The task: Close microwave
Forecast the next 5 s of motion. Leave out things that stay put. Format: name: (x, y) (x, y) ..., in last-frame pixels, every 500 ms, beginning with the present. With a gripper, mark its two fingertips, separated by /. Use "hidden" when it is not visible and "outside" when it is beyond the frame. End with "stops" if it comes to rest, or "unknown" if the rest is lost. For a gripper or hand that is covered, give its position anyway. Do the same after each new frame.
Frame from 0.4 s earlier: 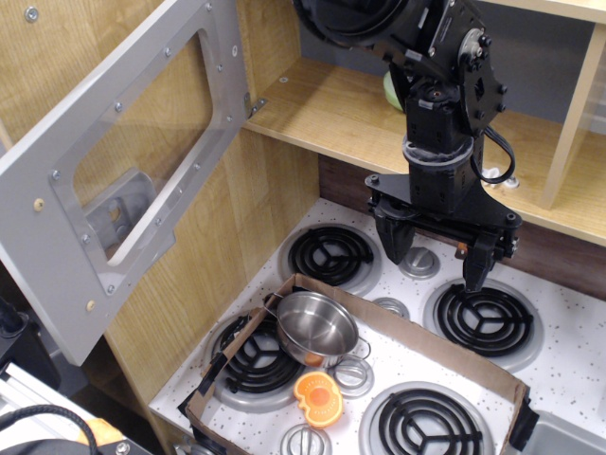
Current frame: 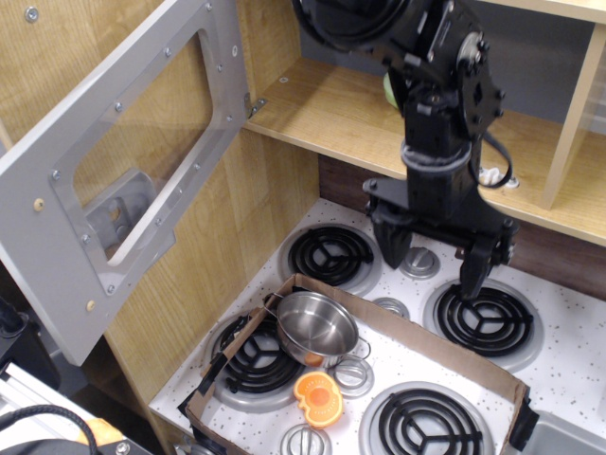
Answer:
gray microwave door: (133, 163) (133, 163) (133, 163) (133, 163) (133, 163) (133, 163) (135, 164) (147, 167) (220, 163) (330, 142) (394, 112)
black robot gripper: (393, 266)/(470, 299) (299, 222)/(363, 262) (205, 178)/(257, 225) (111, 134)/(150, 187) (55, 105)/(83, 156) (9, 79)/(27, 126) (0, 113)/(5, 160) (20, 147)/(26, 194) (155, 154)/(157, 199) (308, 143)/(310, 188) (387, 118)/(388, 161)

